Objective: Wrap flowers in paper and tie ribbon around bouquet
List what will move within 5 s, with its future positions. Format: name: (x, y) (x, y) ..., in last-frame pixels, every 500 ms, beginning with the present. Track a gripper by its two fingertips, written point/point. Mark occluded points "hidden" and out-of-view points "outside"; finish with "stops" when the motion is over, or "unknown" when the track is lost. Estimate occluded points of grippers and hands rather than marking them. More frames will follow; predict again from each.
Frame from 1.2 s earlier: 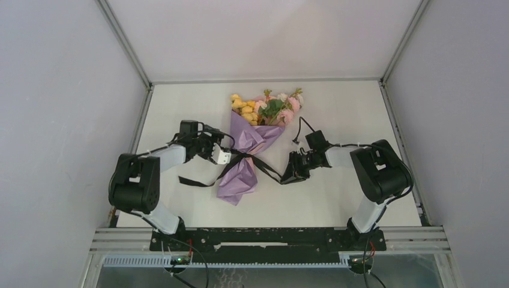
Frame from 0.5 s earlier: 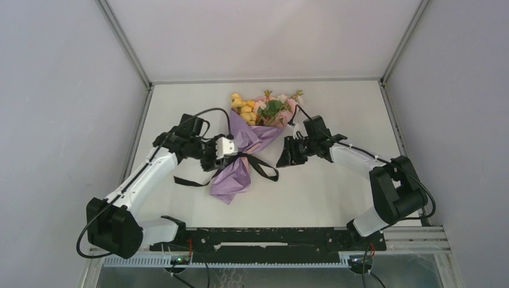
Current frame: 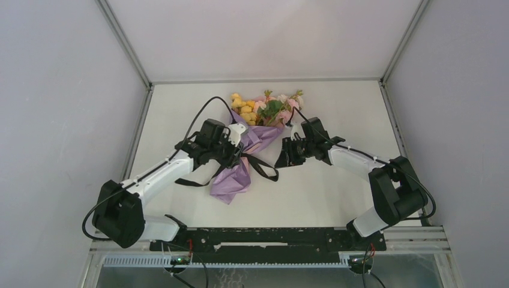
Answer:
bouquet in purple paper: (254, 142) (254, 142) (254, 142) (254, 142) (254, 142) (254, 142) (254, 140) (254, 137) (256, 136) (263, 141) (270, 147)
black ribbon: (231, 168) (231, 168) (228, 167) (224, 168) (222, 169) (221, 171) (220, 169) (220, 167) (222, 165) (240, 171) (256, 177)
robot's left gripper: (234, 157)/(240, 162) (235, 161)/(235, 162) (225, 177)/(225, 177) (206, 191)/(206, 191) (204, 160)/(201, 180) (215, 138)/(213, 158) (218, 148)/(218, 148) (223, 131)/(223, 131) (224, 132)/(224, 132) (246, 166)/(245, 167) (246, 147)/(247, 161)
robot's right gripper: (275, 166)/(279, 166) (276, 167)/(279, 166) (273, 167)/(276, 166) (264, 166)/(269, 166) (254, 169)/(260, 168) (255, 169)/(255, 169) (256, 171)/(256, 171) (258, 174)/(258, 174) (265, 175)/(265, 175) (289, 147)/(303, 148) (311, 145)/(327, 147)

